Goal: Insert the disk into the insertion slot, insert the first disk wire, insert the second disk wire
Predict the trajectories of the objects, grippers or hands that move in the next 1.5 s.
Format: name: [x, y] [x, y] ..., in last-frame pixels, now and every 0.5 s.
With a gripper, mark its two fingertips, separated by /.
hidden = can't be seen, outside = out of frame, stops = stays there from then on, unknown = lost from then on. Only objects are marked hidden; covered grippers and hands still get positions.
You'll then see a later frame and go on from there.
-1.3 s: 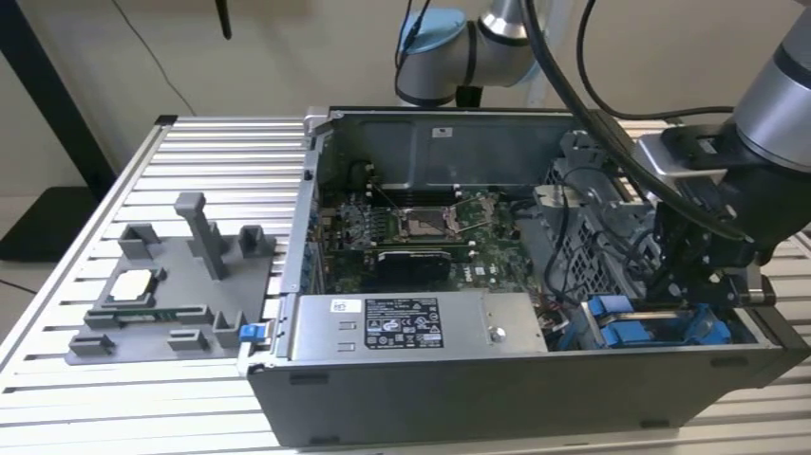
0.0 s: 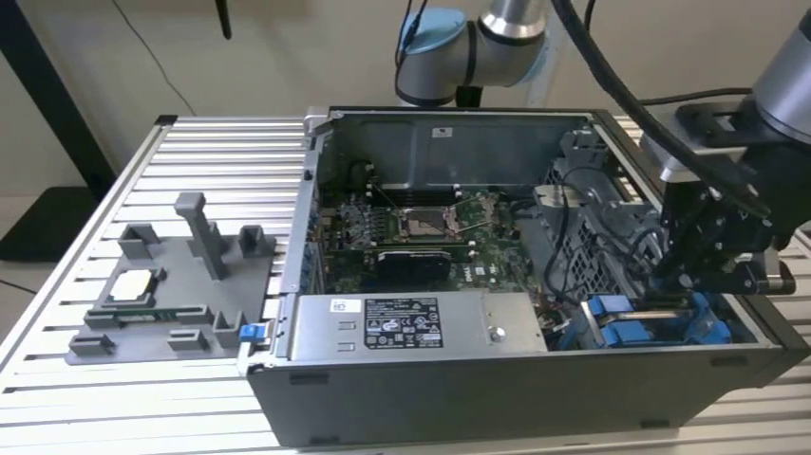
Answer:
gripper: [653, 239]/[692, 315] [659, 229]/[700, 306] [666, 216]/[711, 294] [674, 205]/[720, 283]

